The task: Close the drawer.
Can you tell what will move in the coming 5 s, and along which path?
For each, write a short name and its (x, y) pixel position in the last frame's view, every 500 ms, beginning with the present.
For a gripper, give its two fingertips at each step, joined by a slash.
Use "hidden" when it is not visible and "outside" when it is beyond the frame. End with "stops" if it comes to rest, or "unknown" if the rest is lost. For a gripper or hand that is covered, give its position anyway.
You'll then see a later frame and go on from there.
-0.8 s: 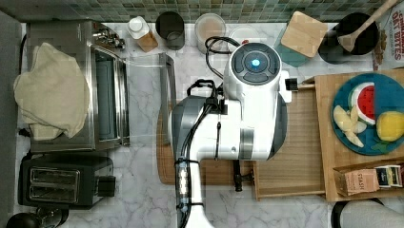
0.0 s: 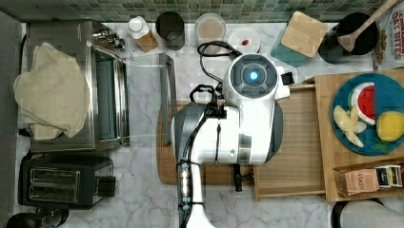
wooden drawer with black handle: (284, 142) (284, 142) (284, 142) (284, 142) (284, 142) (289, 142) (308, 140) (338, 138) (352, 137) stops
gripper: (240, 104)/(235, 101) (227, 111)/(222, 108) (211, 127)/(206, 126) (212, 127)/(206, 127) (215, 134)/(210, 134) (229, 142)/(224, 142) (248, 142)/(243, 142) (283, 139)/(278, 139) (295, 140)/(290, 140) stops

